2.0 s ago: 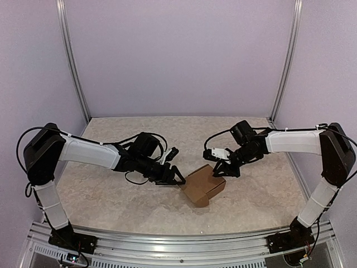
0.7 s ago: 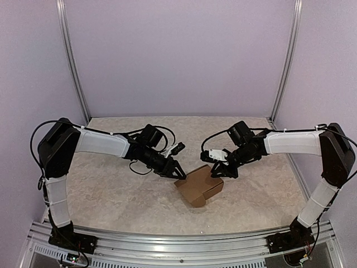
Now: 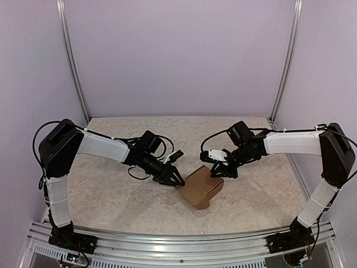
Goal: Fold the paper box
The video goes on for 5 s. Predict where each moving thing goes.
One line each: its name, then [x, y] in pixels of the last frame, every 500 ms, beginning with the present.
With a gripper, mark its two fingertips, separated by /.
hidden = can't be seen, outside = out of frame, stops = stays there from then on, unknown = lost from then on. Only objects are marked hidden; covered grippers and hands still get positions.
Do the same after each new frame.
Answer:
robot's left gripper: [180, 185]/[184, 184] [180, 193]/[183, 190] [184, 196]/[188, 194] [182, 200]/[186, 197] [188, 201]/[192, 198] [190, 197]/[191, 196] [190, 195]/[190, 195] [186, 196]/[187, 194] [182, 198]/[185, 195] [169, 187]/[174, 185] [169, 178]/[175, 177]
robot's right gripper: [212, 176]/[212, 173] [211, 177]/[211, 173] [211, 177]/[211, 173] [211, 177]/[211, 173] [211, 177]/[211, 173] [211, 177]/[211, 173] [215, 174]/[214, 167] [217, 191]/[216, 182] [220, 185]/[219, 174] [224, 181]/[226, 172] [212, 177]/[214, 171]

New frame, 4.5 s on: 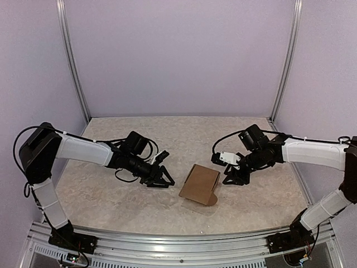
brown cardboard box: [200, 185] [197, 182] [194, 180] [192, 179] [192, 180] [191, 181] [191, 182] [190, 182] stops
robot's left gripper: [168, 186]/[174, 183] [169, 179]/[175, 178] [161, 181]/[168, 180] [182, 167]/[188, 166] stops
robot's right gripper: [224, 182]/[226, 174] [210, 175]/[212, 169] [212, 160]/[215, 152] [211, 173]/[213, 168] [210, 179]/[211, 176] [209, 182]/[211, 180] [211, 184]/[212, 184] [210, 183]/[212, 184] [207, 184]/[209, 185] [207, 190]/[210, 192] [203, 190]/[204, 192]

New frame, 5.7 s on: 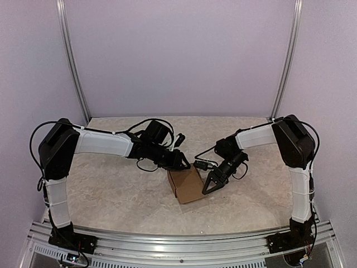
robot's left gripper: [184, 168]/[189, 168] [180, 169]/[186, 169] [180, 170]/[186, 170] [180, 170]/[186, 171] [160, 171]/[170, 175] [150, 185]/[160, 188] [161, 179]/[171, 181] [166, 163]/[175, 165] [164, 156]/[173, 159] [159, 173]/[169, 179] [157, 183]/[167, 188]
robot's right gripper: [204, 193]/[204, 193] [207, 187]/[207, 187] [208, 188]/[208, 189] [208, 189]/[209, 191] [222, 161]/[223, 161] [213, 158]/[218, 150] [207, 180]/[210, 172] [216, 183]/[217, 173] [202, 126]/[207, 108] [197, 160]/[198, 153] [194, 163]/[194, 160]

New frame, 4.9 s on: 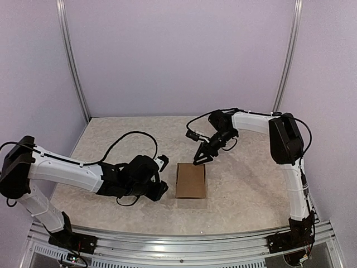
brown cardboard box: [191, 181] [192, 176] [192, 167] [191, 163] [190, 163] [190, 163] [190, 163] [191, 164] [186, 168] stops
robot's left gripper: [158, 183]/[167, 188] [156, 183]/[166, 188] [154, 184]/[164, 189] [160, 182]/[170, 188] [154, 140]/[165, 144] [169, 143]/[176, 146] [175, 145]/[180, 148] [176, 150]/[177, 150] [177, 151]/[178, 151] [174, 151]/[179, 154] [164, 159]/[174, 167]
robot's right gripper: [195, 164]/[195, 160] [192, 161]/[193, 159] [195, 164]/[198, 162] [199, 162]/[202, 159] [221, 148]/[229, 140] [224, 141]/[229, 132] [218, 161]/[219, 148] [210, 167]/[209, 154] [208, 165]/[208, 150] [208, 172]/[207, 157] [203, 182]/[203, 166]

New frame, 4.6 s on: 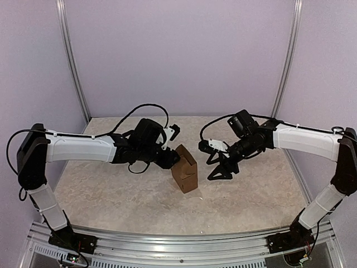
brown cardboard box: [185, 169] [185, 169] [186, 170] [192, 175] [201, 180] stops
robot's left gripper: [170, 153]/[179, 159] [167, 160]/[176, 168] [170, 159]/[177, 167] [178, 167]/[183, 176] [184, 180]/[190, 190] [176, 186]/[184, 196] [198, 162]/[209, 171] [201, 171]/[211, 180] [201, 175]/[211, 184] [199, 171]/[208, 181] [178, 140]/[191, 147]
robot's right gripper: [208, 179]/[208, 164] [202, 182]/[203, 166] [199, 182]/[200, 168] [202, 187]/[201, 172] [216, 190]/[214, 174] [220, 190]/[218, 174] [225, 180]/[224, 166] [221, 174]/[221, 164] [220, 171]/[220, 163] [220, 172]/[220, 164] [223, 170]/[222, 158]

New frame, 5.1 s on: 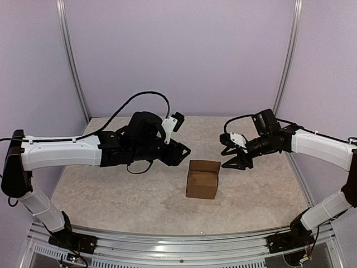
robot's left gripper: [177, 145]/[190, 152] [181, 162]/[193, 167] [180, 171]/[192, 176] [167, 191]/[177, 195] [174, 190]/[184, 195] [174, 189]/[185, 193] [176, 187]/[188, 191] [184, 151]/[198, 153] [187, 171]/[199, 175] [186, 173]/[197, 178] [185, 173]/[196, 178]
robot's right gripper: [223, 166]/[222, 154] [222, 170]/[220, 159] [222, 172]/[219, 161] [220, 174]/[217, 163] [230, 156]/[229, 144] [226, 153]/[227, 147] [220, 153]/[221, 147] [225, 150]/[229, 144] [231, 167]/[231, 158] [227, 172]/[224, 164] [227, 172]/[226, 171]

